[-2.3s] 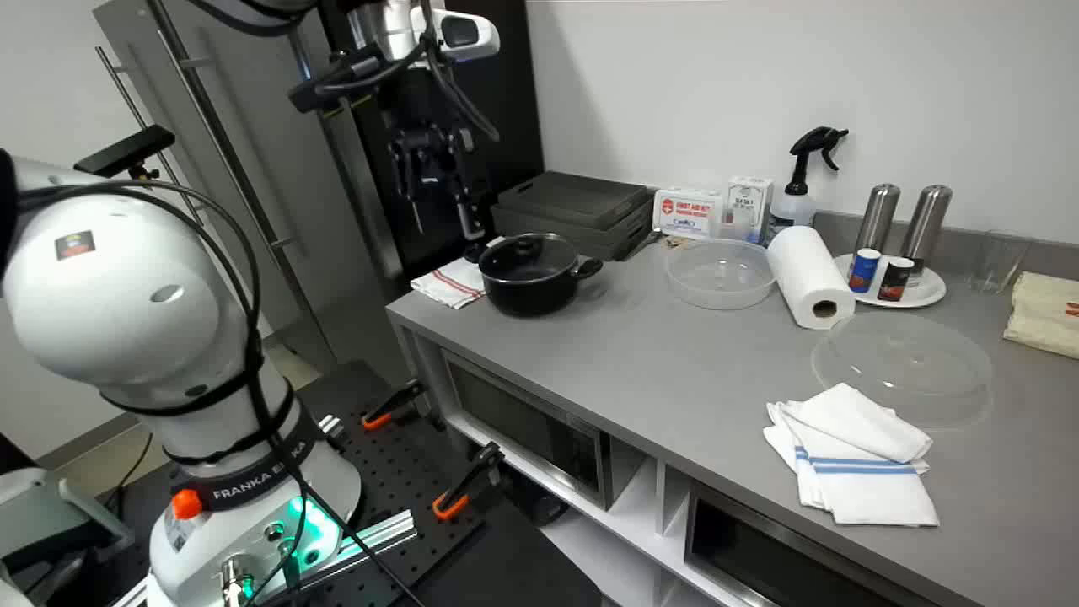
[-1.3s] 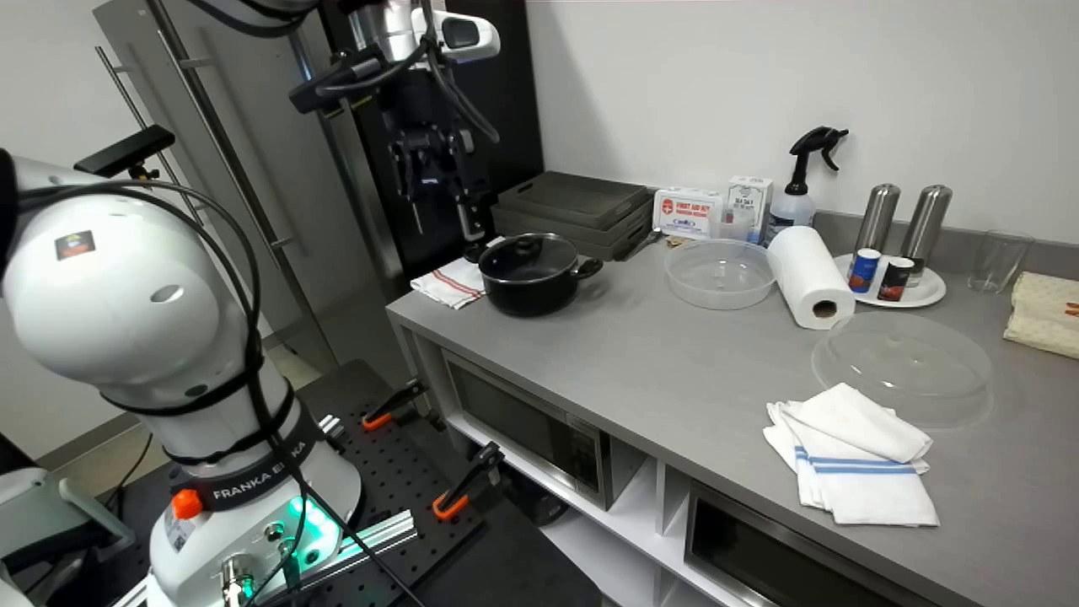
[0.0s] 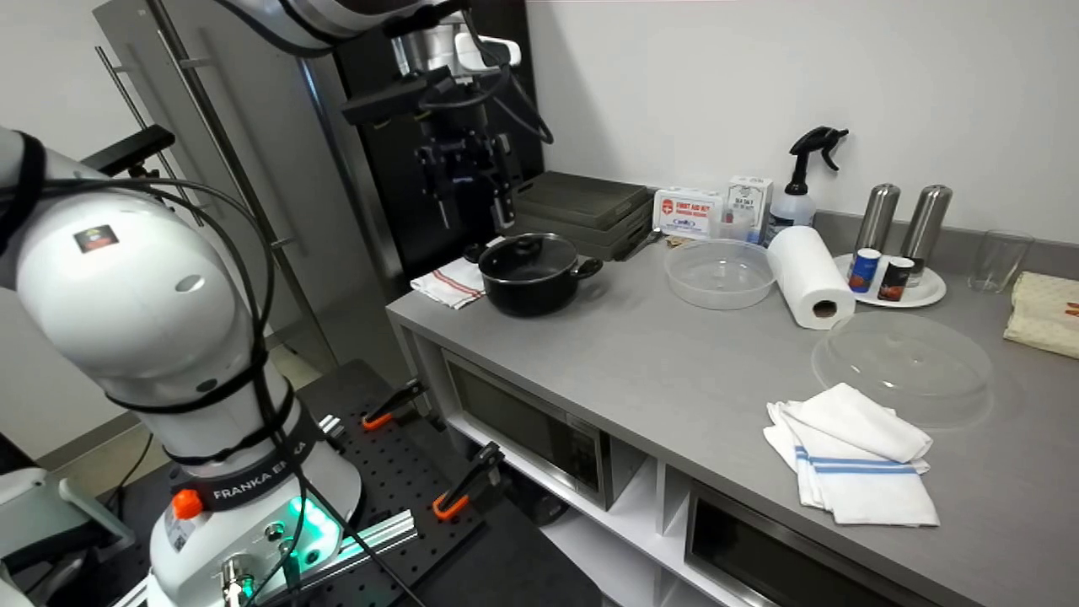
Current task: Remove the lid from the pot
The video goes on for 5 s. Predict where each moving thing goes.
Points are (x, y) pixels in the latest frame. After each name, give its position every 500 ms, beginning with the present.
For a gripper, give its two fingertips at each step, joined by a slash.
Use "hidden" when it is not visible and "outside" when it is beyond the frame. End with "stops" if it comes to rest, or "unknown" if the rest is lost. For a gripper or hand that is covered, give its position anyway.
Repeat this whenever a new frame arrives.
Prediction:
gripper: (510, 225)/(461, 226) (525, 211)/(474, 217) (530, 203)/(482, 211) (541, 206)/(496, 213) (540, 216)/(499, 222) (532, 226)/(494, 232) (531, 229)/(495, 235) (541, 237)/(506, 242) (548, 239)/(514, 244) stops

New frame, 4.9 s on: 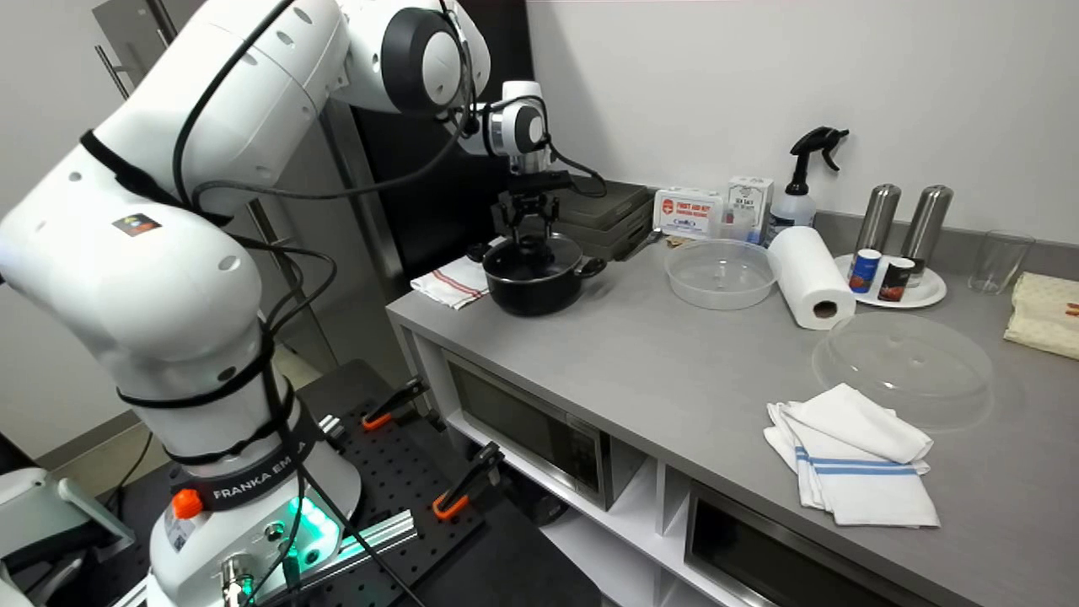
glass lid with black knob: (531, 258) (533, 258) (539, 256) (539, 250) (537, 241) (554, 228) (592, 234) (626, 253) (649, 290) (642, 321) (635, 341)
gripper: (548, 238)/(521, 242) (556, 236)/(523, 241) (549, 241)/(531, 244) (548, 241)/(530, 243) (543, 223)/(525, 228) (557, 207)/(538, 212) (604, 213)/(583, 216) (641, 231)/(617, 230) (666, 274)/(641, 270) (657, 307)/(633, 302) (648, 327)/(624, 321)

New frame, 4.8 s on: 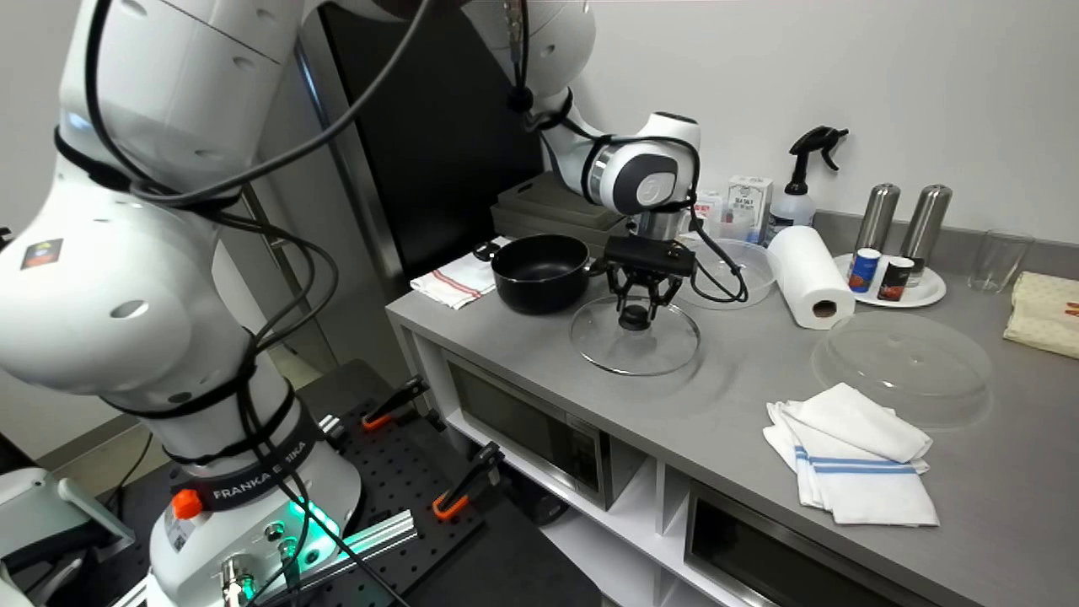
glass lid with black knob: (634, 336) (639, 350) (663, 357) (693, 349) (717, 338) (729, 330) (726, 338) (727, 344) (729, 349) stops
gripper: (649, 320)/(625, 314) (652, 336)/(629, 330) (674, 343)/(651, 337) (703, 336)/(680, 330) (730, 322)/(705, 316) (742, 316)/(717, 309) (742, 321)/(718, 313) (734, 343)/(710, 335) (738, 343)/(715, 334) (744, 343)/(721, 335) (753, 343)/(718, 329)

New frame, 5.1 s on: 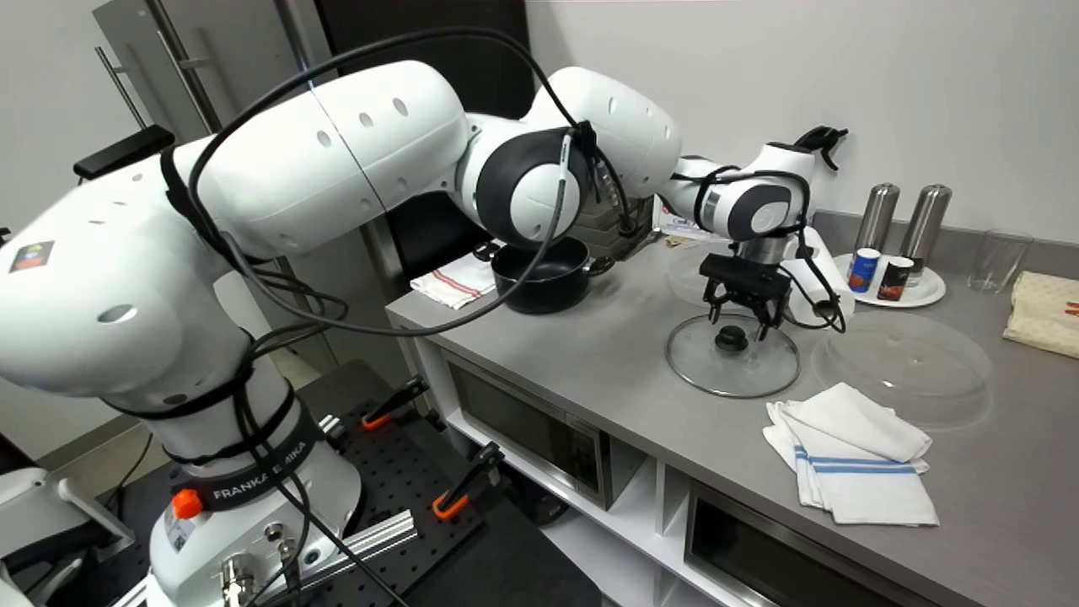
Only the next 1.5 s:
gripper: (757, 341)/(717, 326) (754, 328)/(711, 312) (740, 277)/(696, 265) (725, 259)/(678, 250)

